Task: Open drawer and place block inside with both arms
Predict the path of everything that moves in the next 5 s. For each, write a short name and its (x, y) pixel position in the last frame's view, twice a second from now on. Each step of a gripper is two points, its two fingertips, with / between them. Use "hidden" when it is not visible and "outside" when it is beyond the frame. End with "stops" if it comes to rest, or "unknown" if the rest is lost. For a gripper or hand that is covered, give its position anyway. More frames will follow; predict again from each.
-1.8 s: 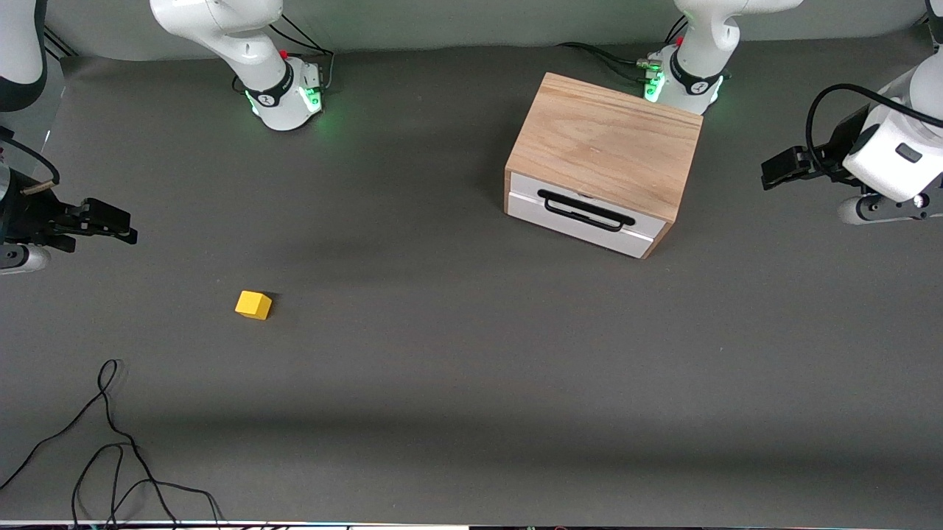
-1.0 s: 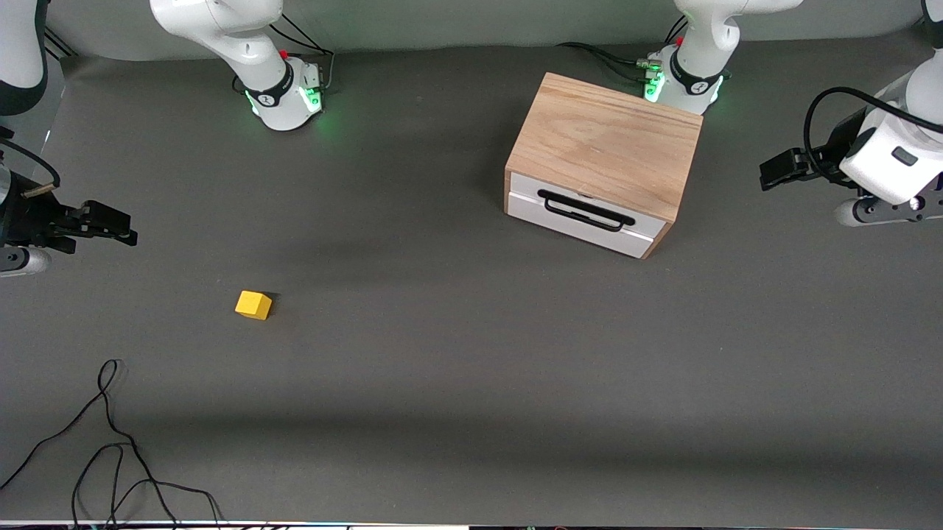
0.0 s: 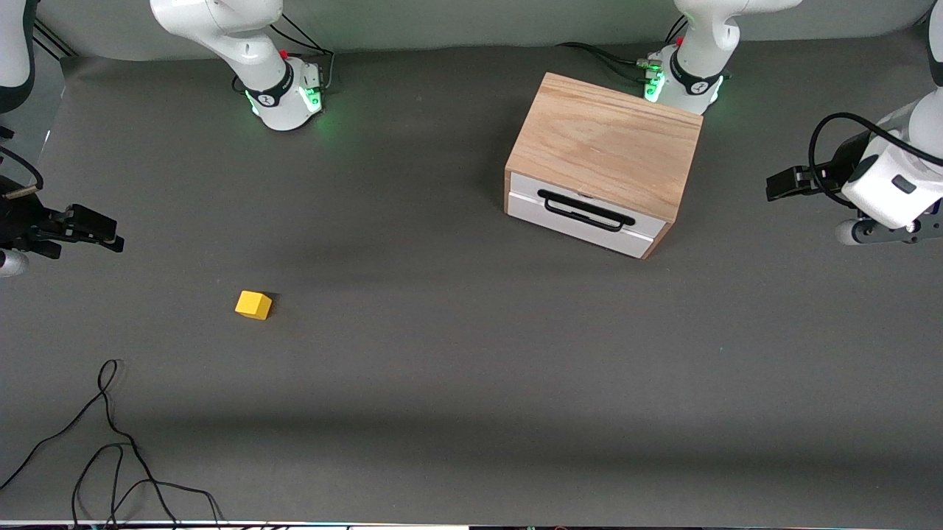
white-fronted wooden drawer: (597, 180) (597, 180) (597, 180) (597, 180) (596, 181) (596, 182) (595, 185) (589, 198) (585, 213) (583, 220) (582, 222)
robot's left gripper: (770, 194)/(824, 189) (714, 214)/(758, 184) (617, 246)/(649, 209) (594, 262)/(618, 226) (584, 255)/(605, 220) (587, 245)/(600, 223) (592, 239)/(595, 234) (589, 253)/(592, 247) (582, 275)/(586, 269) (578, 298)/(586, 285) (577, 314)/(601, 276)
robot's right gripper: (62, 252)/(119, 247) (61, 252)/(118, 247) (61, 253)/(118, 247) (61, 253)/(119, 247) (65, 255)/(122, 250) (65, 256)/(122, 250) (68, 257)/(125, 251) (95, 276)/(149, 271) (122, 287)/(170, 282) (151, 314)/(195, 316) (175, 317)/(215, 322)

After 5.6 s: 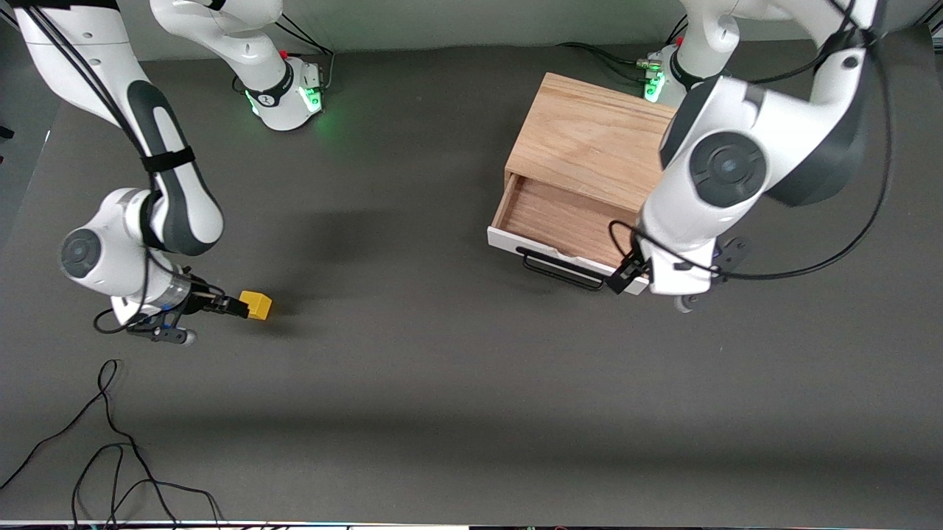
yellow block: (253, 305) (253, 305) (253, 306) (255, 308) (254, 313) (234, 314) (264, 298) (301, 281) (380, 257) (483, 224) (537, 208)
robot's left gripper: (618, 281)/(653, 244) (664, 238)/(708, 204) (704, 205)/(762, 186) (727, 208)/(789, 200) (726, 207)/(788, 199) (742, 209)/(804, 202) (759, 213)/(821, 205) (762, 214)/(824, 205) (767, 204)/(832, 199) (777, 202)/(841, 199) (777, 202)/(841, 199)
robot's right gripper: (210, 307)/(245, 313) (224, 304)/(258, 311) (236, 304)/(267, 309) (246, 308)/(266, 311) (248, 314)/(269, 316) (226, 317)/(249, 317) (208, 315)/(234, 314) (266, 286)/(295, 285) (372, 254)/(402, 259) (471, 221)/(499, 228) (523, 211)/(548, 217)

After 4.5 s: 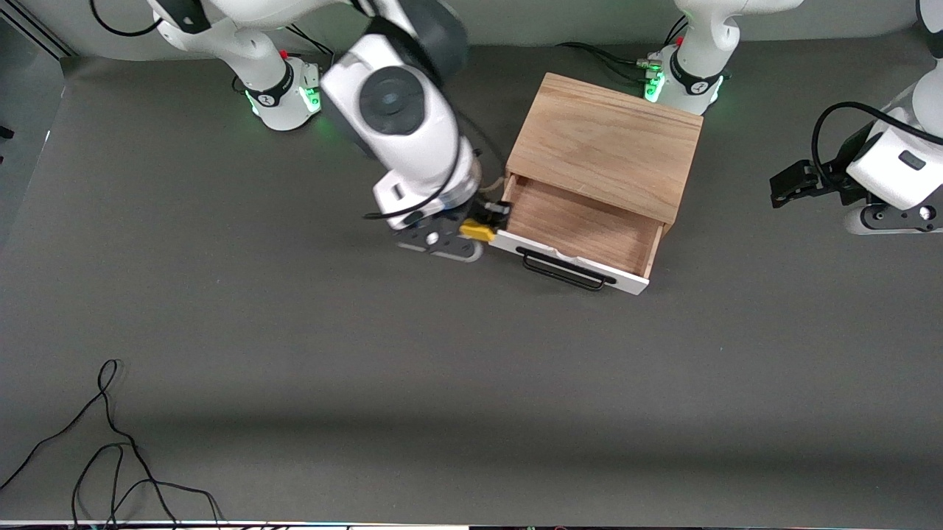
yellow block: (479, 225) (536, 208) (542, 211) (545, 217) (545, 223) stops
robot's right gripper: (465, 223)/(493, 229) (520, 211)/(546, 216) (531, 214)/(556, 219) (533, 218)/(557, 224) (533, 224)/(557, 229) (529, 222)/(565, 228) (520, 220)/(565, 228) (442, 239)/(493, 250) (257, 251)/(311, 259) (146, 234)/(199, 238) (104, 232)/(158, 234)

